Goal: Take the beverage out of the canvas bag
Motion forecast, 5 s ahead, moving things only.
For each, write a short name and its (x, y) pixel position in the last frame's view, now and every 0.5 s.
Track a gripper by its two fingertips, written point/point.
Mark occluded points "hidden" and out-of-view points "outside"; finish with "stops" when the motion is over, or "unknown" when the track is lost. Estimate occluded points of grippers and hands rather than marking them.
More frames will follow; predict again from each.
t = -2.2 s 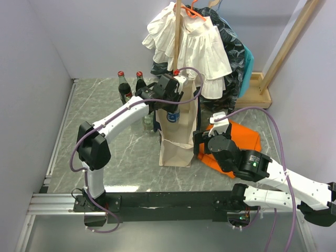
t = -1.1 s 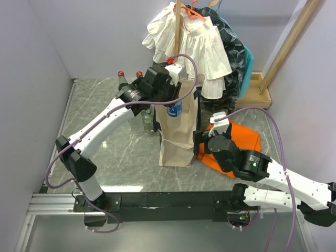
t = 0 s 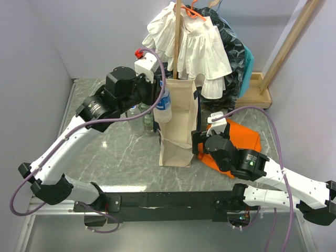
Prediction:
clear bottle with blue label: (163, 103) (158, 101) (150, 103) (145, 110) (142, 118) (142, 120) (142, 123) (143, 126) stops
robot's left gripper: (158, 87)/(164, 90) (152, 84)/(159, 88) (146, 84)/(153, 88) (137, 91)/(144, 94) (136, 103)/(142, 105) (139, 104)/(146, 107) (138, 110)/(145, 112) (138, 115)/(144, 116) (138, 117)/(144, 118) stops
robot's right gripper: (193, 137)/(213, 132) (193, 137)/(213, 132) (192, 137)/(213, 131) (189, 126)/(210, 121) (184, 127)/(205, 121) (186, 129)/(207, 123) (189, 130)/(210, 125) stops

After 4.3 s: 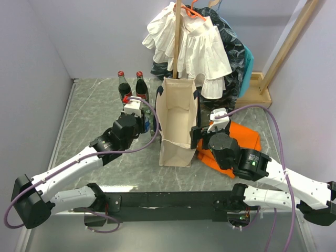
robot's left gripper: (138, 116)/(144, 117) (139, 117)/(145, 117) (138, 120)/(144, 120) (138, 119)/(144, 119) (138, 119)/(144, 119) (140, 117)/(147, 117) (140, 115)/(149, 115) (136, 111)/(147, 110) (131, 107)/(146, 107) (133, 100)/(153, 103) (138, 94)/(157, 100)
robot's right gripper: (191, 131)/(212, 126) (191, 131)/(212, 126) (190, 131)/(211, 126) (190, 131)/(211, 126) (189, 132)/(210, 127) (189, 132)/(210, 127) (189, 132)/(210, 127) (189, 132)/(210, 127) (190, 131)/(211, 127) (193, 132)/(214, 128) (199, 131)/(220, 128)

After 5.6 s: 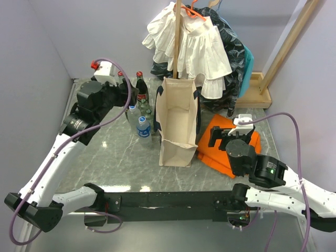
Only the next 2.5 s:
robot's left gripper: (118, 88)/(138, 90) (103, 90)/(121, 88) (86, 94)/(103, 89) (88, 102)/(102, 95) (85, 98)/(99, 90) (85, 103)/(99, 96)
robot's right gripper: (211, 129)/(233, 128) (217, 127)/(240, 128) (226, 121)/(247, 126) (230, 118)/(249, 125) (231, 116)/(250, 124) (235, 118)/(252, 128)

